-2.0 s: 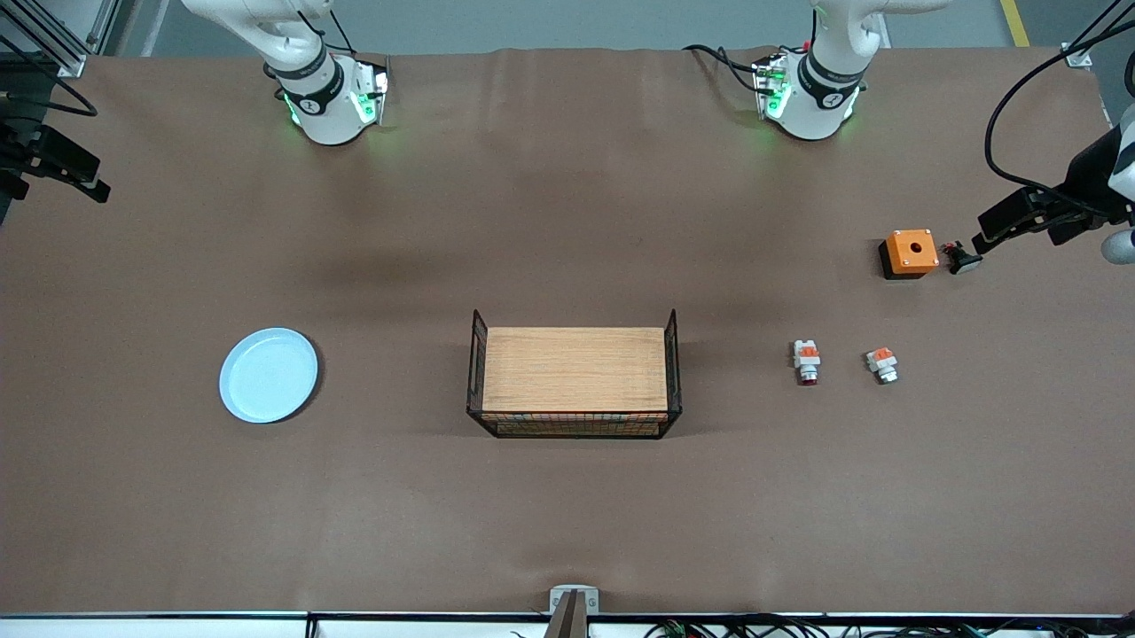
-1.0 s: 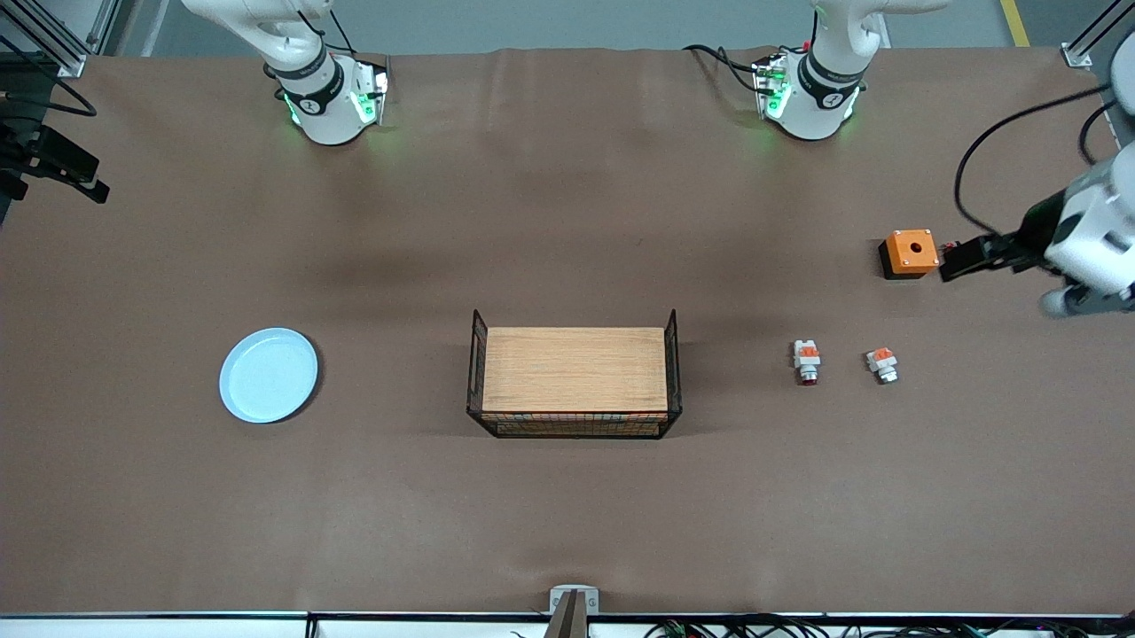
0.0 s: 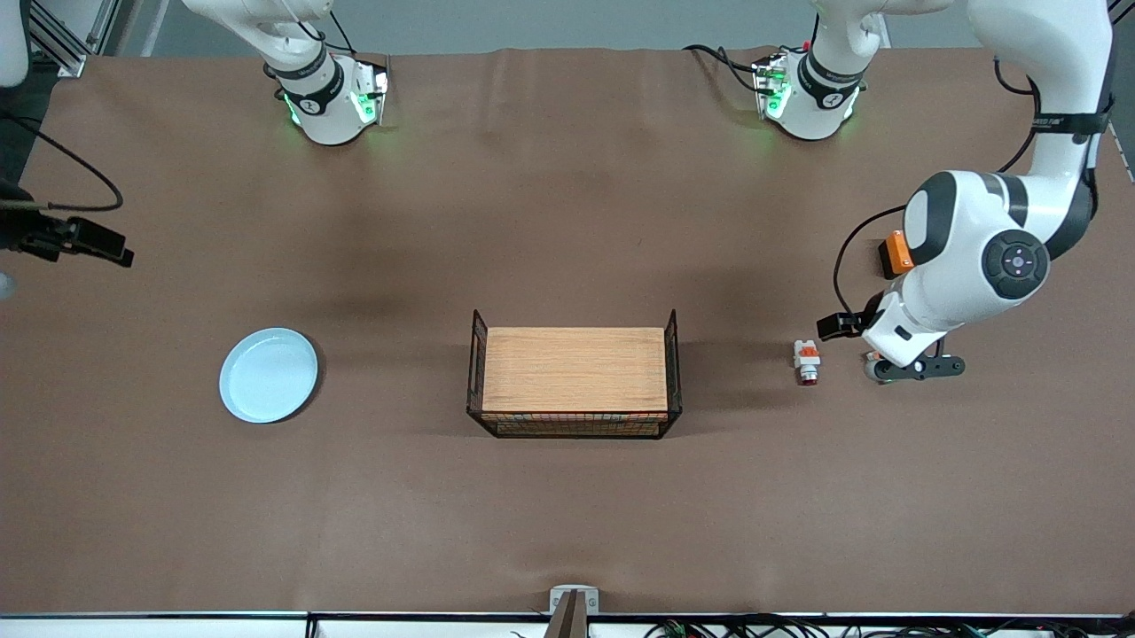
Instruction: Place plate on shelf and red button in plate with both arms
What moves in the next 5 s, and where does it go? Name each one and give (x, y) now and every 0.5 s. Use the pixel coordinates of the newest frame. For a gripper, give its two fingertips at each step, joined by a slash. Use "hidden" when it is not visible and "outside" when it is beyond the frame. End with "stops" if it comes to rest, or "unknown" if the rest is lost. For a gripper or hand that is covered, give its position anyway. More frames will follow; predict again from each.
red push button: (807, 362) (807, 362) (807, 362) (807, 362) (807, 362) (806, 362) (806, 362) (813, 370) (827, 367) (847, 365) (851, 363)
robot's left gripper: (825, 336)/(876, 333) (804, 350)/(852, 348) (787, 367)/(832, 366) (781, 366)/(824, 365) (783, 365)/(818, 364) (791, 362)/(811, 362) (791, 363)/(811, 362) (800, 372)/(820, 372) (813, 367)/(835, 366) (834, 367)/(857, 363) (844, 371)/(865, 362)
robot's right gripper: (61, 255)/(128, 260) (81, 292)/(143, 298) (128, 334)/(182, 341) (166, 358)/(213, 361) (187, 375)/(231, 377) (195, 381)/(239, 383) (195, 380)/(239, 380) (194, 375)/(236, 376) (207, 370)/(244, 371) (223, 372)/(231, 372) (220, 378)/(225, 378)

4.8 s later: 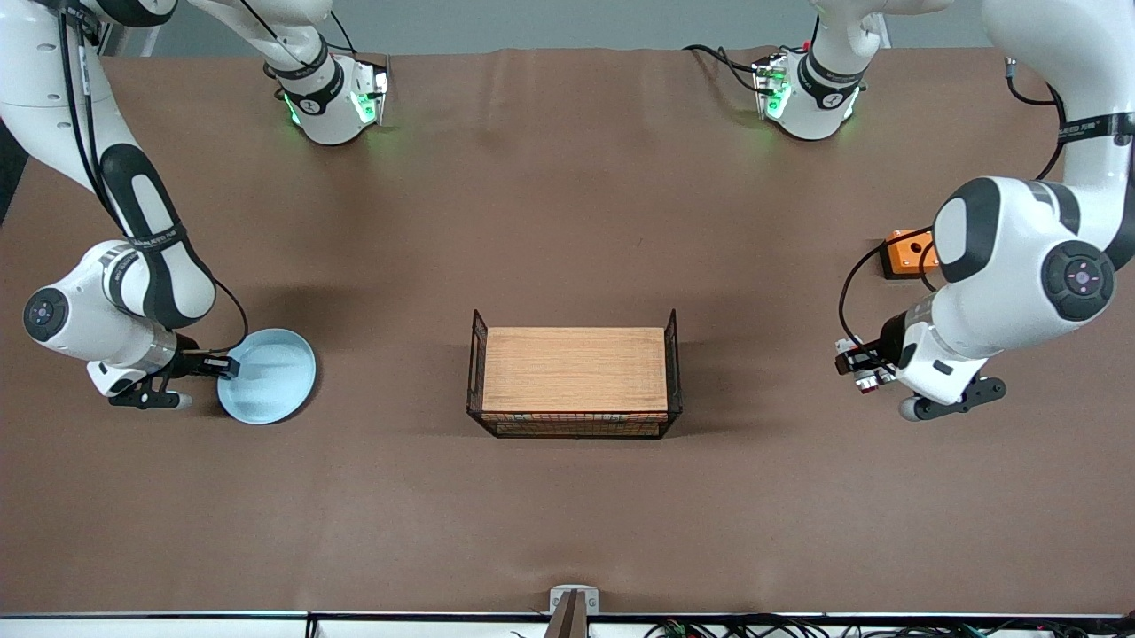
light blue plate: (266, 376) (270, 381) (270, 354) (271, 328) (337, 287) (426, 262) (498, 280) (540, 310) (555, 333) (560, 347) (564, 353)
red push button: (857, 365) (844, 360) (801, 346) (757, 332) (728, 324) (722, 324) (724, 326) (718, 325) (709, 326) stops
robot's left gripper: (840, 369)/(863, 362) (830, 371)/(848, 357) (783, 360)/(797, 342) (747, 349)/(758, 326) (717, 337)/(726, 313) (714, 338)/(723, 315) (716, 340)/(724, 316) (713, 341)/(719, 316) (703, 342)/(708, 317) stops
robot's right gripper: (224, 374)/(229, 374) (221, 376)/(225, 376) (222, 367)/(226, 368) (214, 306)/(218, 309) (275, 237)/(278, 241) (399, 199)/(401, 205) (490, 215)/(490, 220) (544, 248)/(544, 253) (561, 278)/(560, 282) (564, 293)/(563, 297) (568, 302)/(567, 306)

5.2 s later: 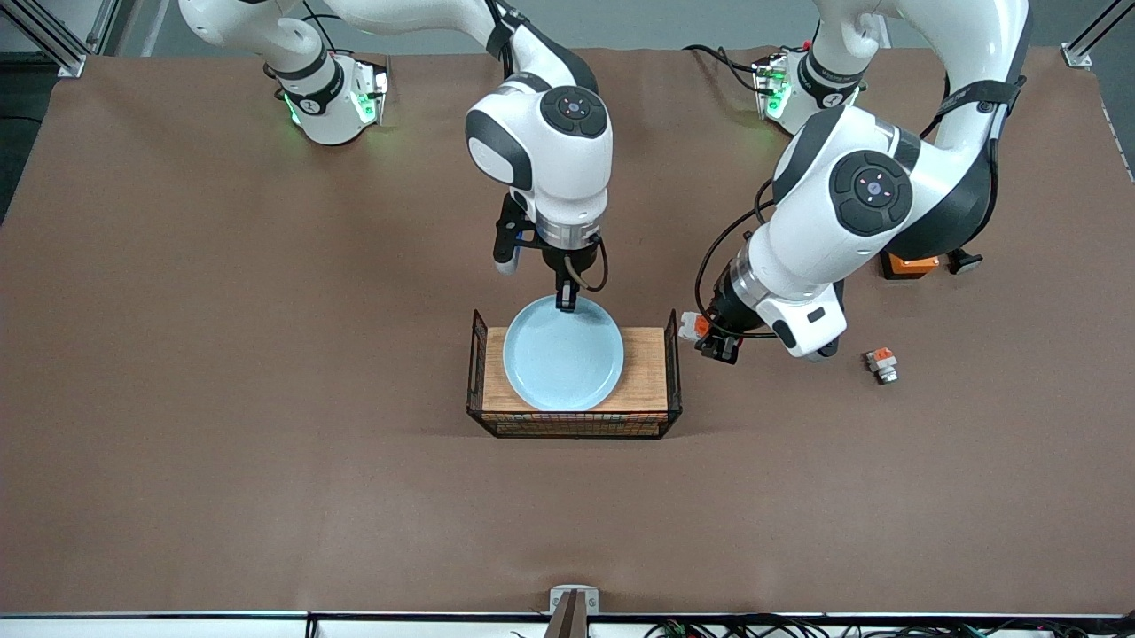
red push button: (708, 330) (701, 330) (680, 319) (654, 314) (624, 317) (599, 328) (584, 339) (569, 350) stops
robot's left gripper: (701, 347)/(706, 322) (696, 346)/(700, 321) (674, 335)/(678, 309) (657, 328)/(660, 303) (620, 333)/(621, 308) (586, 344)/(586, 320) (566, 357)/(566, 335) (562, 368)/(562, 346) (563, 369)/(563, 348) (563, 377)/(562, 339) (564, 378)/(561, 327)
robot's right gripper: (568, 300)/(567, 310) (575, 284)/(570, 327) (574, 286)/(569, 332) (530, 283)/(541, 335) (411, 283)/(449, 331) (257, 296)/(316, 328) (124, 302)/(191, 317) (60, 297)/(130, 305) (47, 292)/(119, 301) (45, 290)/(118, 299) (50, 263)/(125, 270)

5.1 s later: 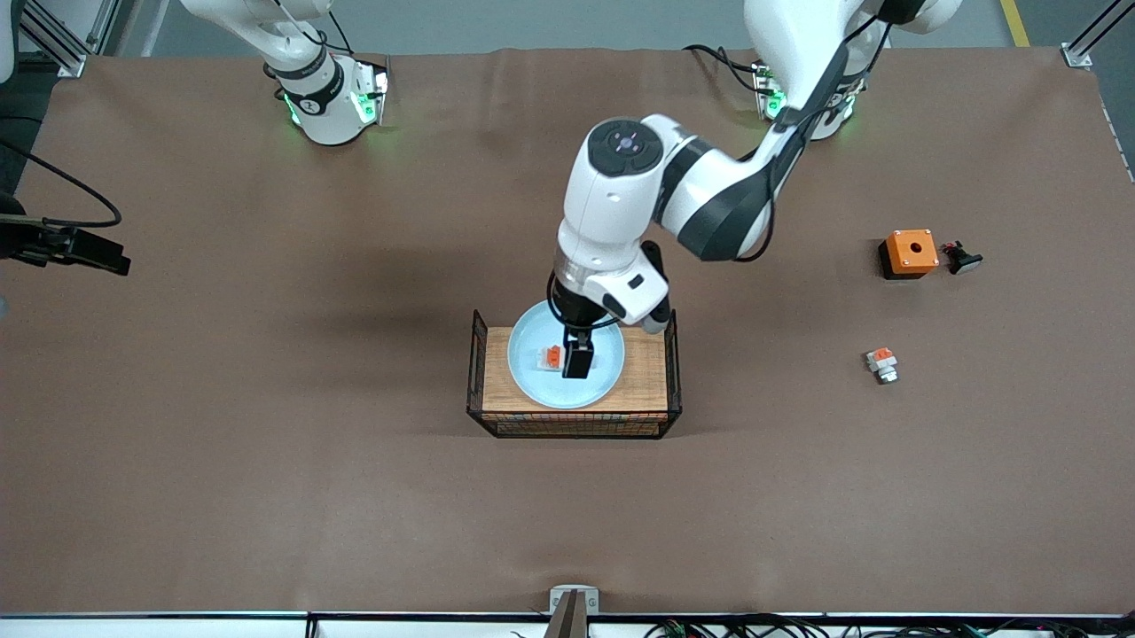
robot's left gripper: (568, 375)/(565, 323) (638, 332)/(646, 275) (745, 289)/(775, 232) (850, 262)/(896, 214) (981, 233)/(1041, 203) (999, 247)/(1063, 228) (973, 247)/(1042, 233) (982, 248)/(1051, 235) (992, 248)/(1065, 238) (980, 248)/(1054, 241) (976, 263)/(1048, 256)
robot's right gripper: (50, 259)/(125, 267) (36, 223)/(107, 232) (40, 194)/(113, 201) (45, 197)/(118, 204) (47, 199)/(120, 205) (34, 205)/(109, 206) stops

